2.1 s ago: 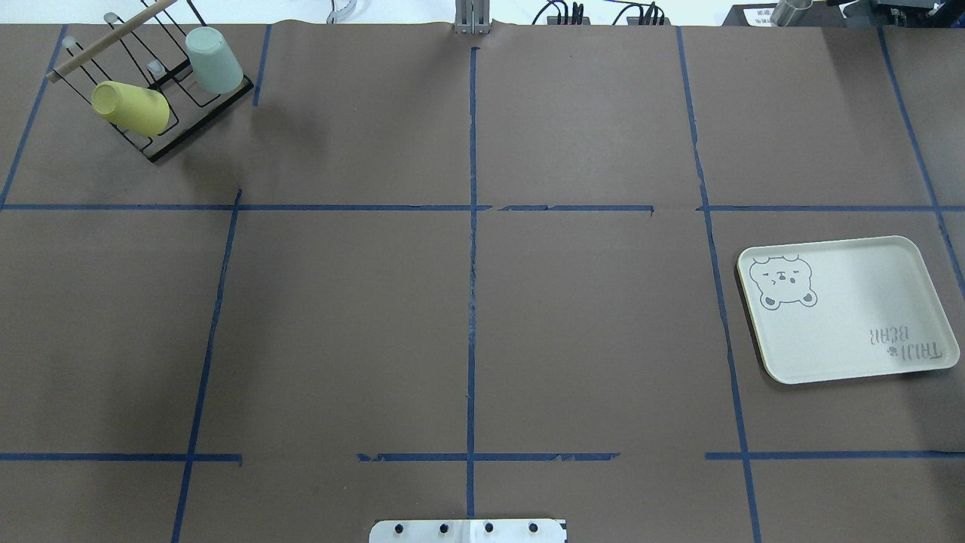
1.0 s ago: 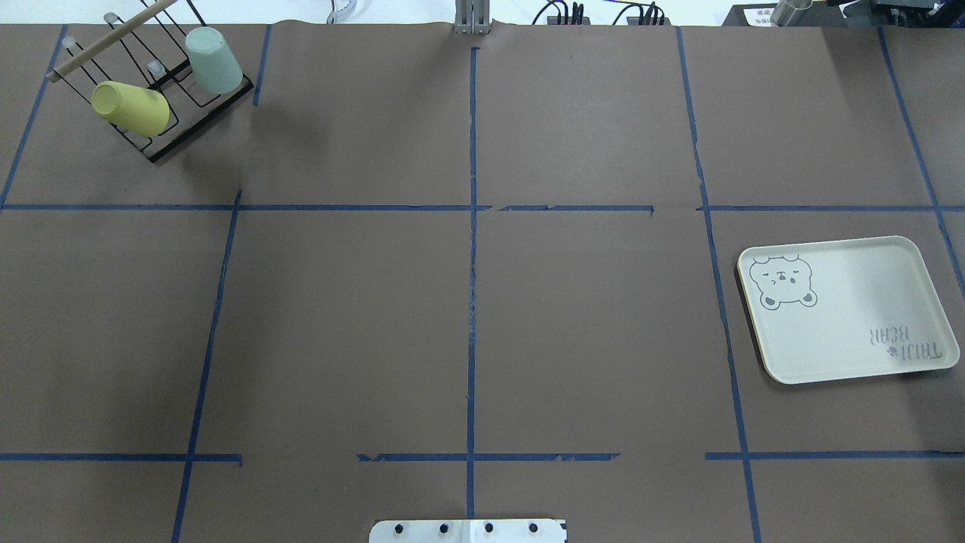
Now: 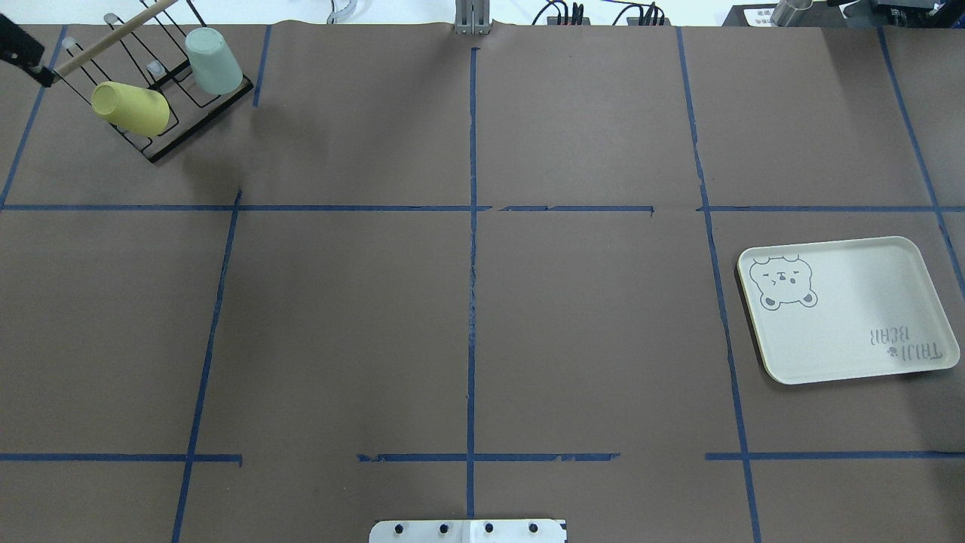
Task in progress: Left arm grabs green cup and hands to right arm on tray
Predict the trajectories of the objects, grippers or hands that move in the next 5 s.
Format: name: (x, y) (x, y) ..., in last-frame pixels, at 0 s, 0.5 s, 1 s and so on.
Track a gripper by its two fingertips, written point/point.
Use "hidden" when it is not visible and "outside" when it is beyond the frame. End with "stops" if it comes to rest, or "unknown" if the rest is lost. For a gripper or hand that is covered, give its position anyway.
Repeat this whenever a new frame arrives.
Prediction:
pale green cup: (214, 60) (214, 60) (214, 60) (214, 60) (212, 60) (207, 51) (196, 19) (253, 61) (334, 129) (416, 185) (451, 213)
robot's left gripper: outside/(46, 85) (101, 36)/(163, 41) (161, 26)/(219, 31) (176, 38)/(233, 46) (180, 43)/(234, 50) (191, 46)/(228, 51) outside outside (293, 107)/(335, 92) (399, 183)/(433, 157) (438, 209)/(465, 180)
robot's right gripper: outside outside outside outside outside outside outside outside (930, 269)/outside (800, 252)/(843, 256) (676, 242)/(715, 263)

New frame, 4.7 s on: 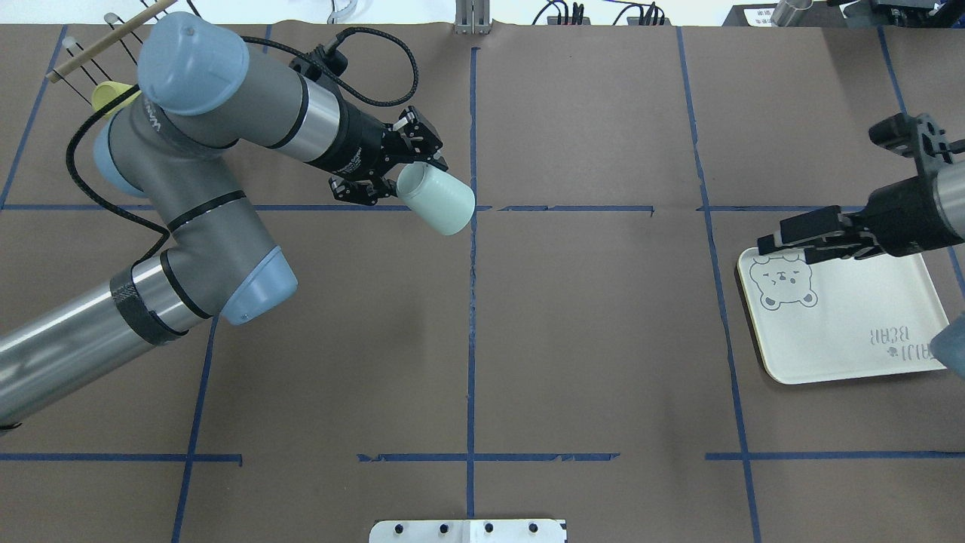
pale green cup: (436, 198) (457, 220) (451, 258) (454, 281) (455, 288) (457, 291) (459, 292) (461, 293) (462, 293) (456, 294) (451, 294)
robot's left gripper: (413, 194)/(445, 167) (444, 218)/(466, 187) (447, 259)/(454, 222) (455, 291)/(455, 245) (459, 301)/(454, 252) (465, 304)/(457, 254) (466, 304)/(458, 254) (469, 304)/(460, 254) (471, 302)/(462, 252) (471, 300)/(462, 250) (461, 307)/(447, 230)
robot's right gripper: (755, 248)/(797, 257) (657, 244)/(692, 268) (592, 247)/(623, 279) (542, 274)/(562, 310) (507, 274)/(526, 312) (482, 276)/(502, 315) (470, 263)/(491, 303) (466, 255)/(487, 294) (457, 267)/(470, 287) (459, 281)/(460, 283) (459, 281)/(460, 283)

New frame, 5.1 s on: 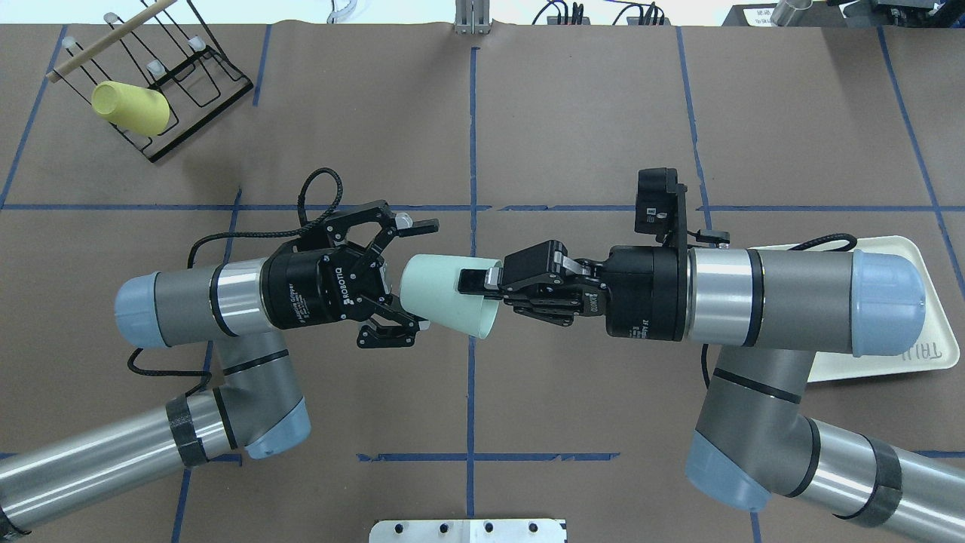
pale green cup: (451, 294) (484, 292) (559, 269) (670, 223) (781, 208) (867, 242) (888, 285) (866, 304) (859, 303) stops
robot's left gripper: (458, 305)/(443, 229) (433, 292)/(417, 218) (400, 241)/(388, 173) (364, 221)/(378, 165) (304, 197)/(334, 155) (239, 197)/(273, 167) (226, 193)/(261, 164) (223, 191)/(259, 161) (223, 190)/(258, 161) (162, 205)/(198, 185) outside/(37, 193)
robot's right gripper: (459, 281)/(460, 283) (472, 275)/(473, 277) (562, 261)/(562, 262) (661, 207)/(662, 208) (771, 179)/(772, 180) (855, 240)/(857, 240) (866, 287)/(869, 287) (843, 306)/(845, 306) (834, 303)/(851, 300) (905, 255)/outside outside

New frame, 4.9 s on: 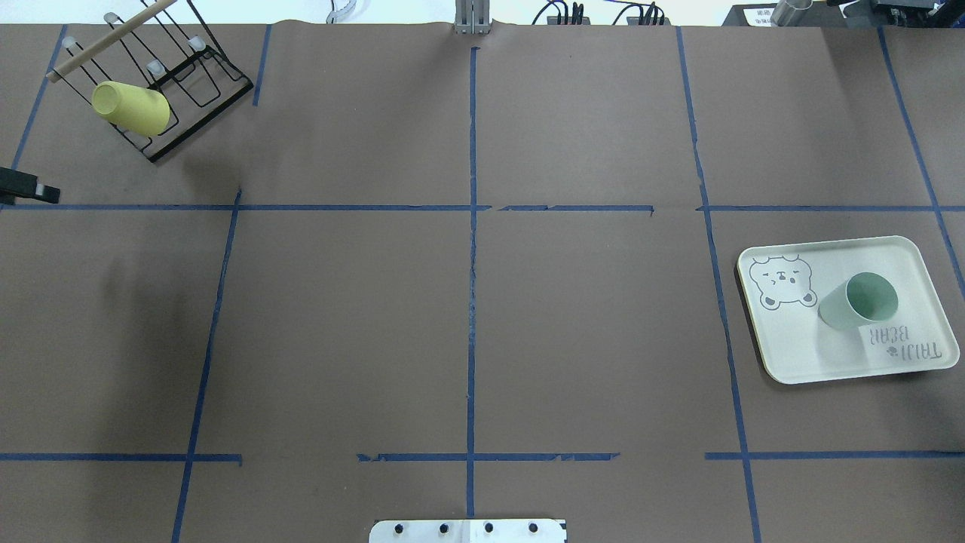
robot's left gripper: (16, 198)/(57, 197) outside outside outside outside outside outside outside outside outside outside

